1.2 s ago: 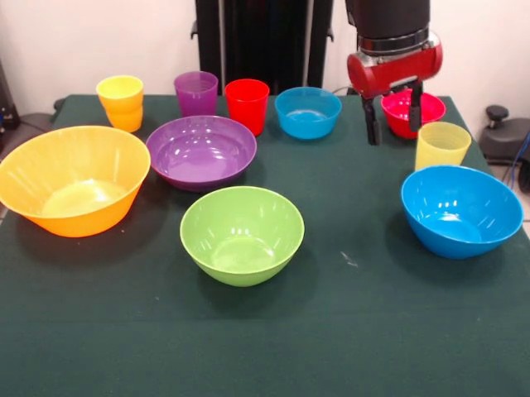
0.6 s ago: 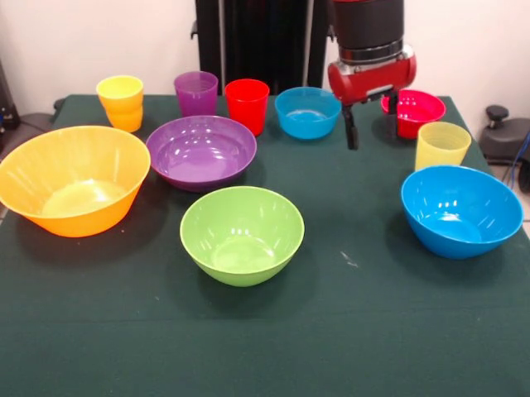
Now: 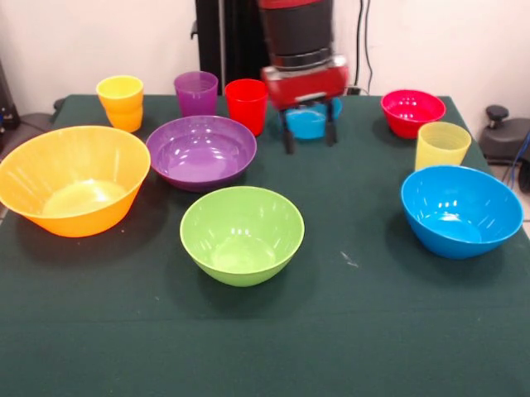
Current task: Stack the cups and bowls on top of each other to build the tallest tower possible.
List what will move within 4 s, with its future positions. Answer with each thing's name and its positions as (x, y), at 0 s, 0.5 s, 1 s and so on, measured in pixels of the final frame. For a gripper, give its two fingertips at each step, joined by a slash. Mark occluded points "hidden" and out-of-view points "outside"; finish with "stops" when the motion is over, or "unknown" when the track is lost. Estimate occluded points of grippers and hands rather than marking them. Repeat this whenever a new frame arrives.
shallow purple bowl: (201, 153) (201, 153) (201, 153) (201, 153) (201, 153) (213, 154) (233, 150) (239, 154) (232, 165)
gripper: (329, 144)/(300, 151) (263, 147)/(234, 153) (239, 135)/(212, 141) (244, 155)/(218, 162) (255, 161)/(230, 169) (279, 168)/(255, 177) (297, 173)/(273, 182) (295, 146)/(271, 148) (263, 121)/(239, 118)

